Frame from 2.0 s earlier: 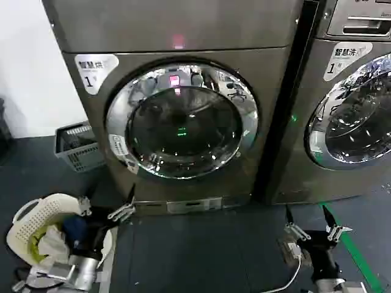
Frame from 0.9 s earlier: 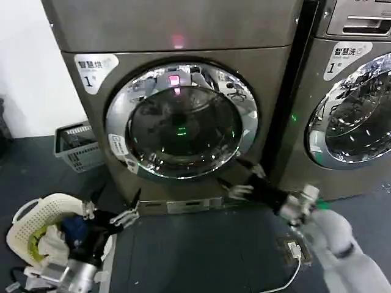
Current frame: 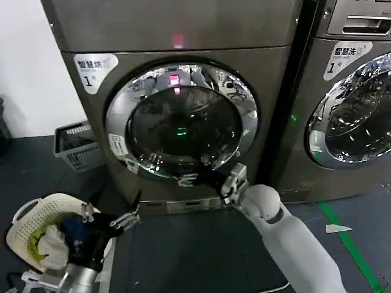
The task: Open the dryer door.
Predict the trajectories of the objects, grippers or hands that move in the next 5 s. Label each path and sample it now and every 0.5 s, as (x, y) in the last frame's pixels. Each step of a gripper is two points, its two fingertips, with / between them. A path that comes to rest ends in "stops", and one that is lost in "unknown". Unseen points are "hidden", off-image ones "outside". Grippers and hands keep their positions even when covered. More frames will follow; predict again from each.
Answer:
round glass dryer door: (181, 121) (181, 121) (181, 121) (181, 121) (181, 121) (179, 124) (178, 129) (177, 134) (176, 141) (175, 149) (183, 155)
left gripper: (105, 186)/(141, 190) (105, 186)/(141, 190) (107, 187)/(144, 190) (108, 187)/(144, 192) (108, 188)/(144, 193) (98, 189)/(135, 194) (77, 191)/(113, 196) (55, 193)/(91, 197) (50, 182)/(85, 186) (58, 166)/(90, 170) (81, 155)/(110, 162)
right gripper: (164, 173)/(182, 153) (148, 172)/(167, 151) (137, 165)/(155, 145) (123, 162)/(143, 142) (110, 166)/(129, 146) (103, 177)/(121, 152) (103, 189)/(119, 158) (104, 201)/(118, 165) (109, 216)/(121, 176) (115, 233)/(123, 188) (134, 247)/(137, 202)

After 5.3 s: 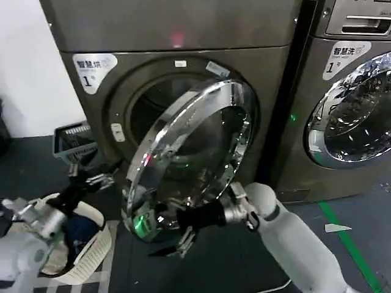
round glass dryer door: (189, 159) (192, 163) (195, 166) (228, 175) (261, 185) (301, 190) (320, 185) (332, 178) (333, 167) (331, 158) (330, 156)
left gripper: (98, 150)/(123, 159) (122, 152)/(144, 167) (147, 154)/(164, 175) (181, 169)/(200, 193) (216, 184)/(237, 210) (253, 195)/(274, 227) (288, 200)/(311, 235) (317, 202)/(340, 236) (329, 191)/(353, 223) (329, 176)/(355, 206) (324, 170)/(350, 197)
right gripper: (147, 255)/(147, 211) (194, 235)/(197, 195) (241, 214)/(247, 179) outside outside outside outside outside outside outside outside

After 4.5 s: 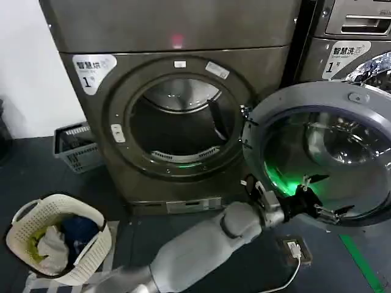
left gripper: (329, 176)/(355, 206) (324, 170)/(350, 197) (309, 163)/(339, 189) (279, 159)/(309, 185) (216, 165)/(240, 190) (150, 178)/(170, 202) (104, 187)/(113, 214) (70, 189)/(79, 215) (58, 191)/(64, 218) (51, 193)/(52, 222) (43, 196)/(40, 227)

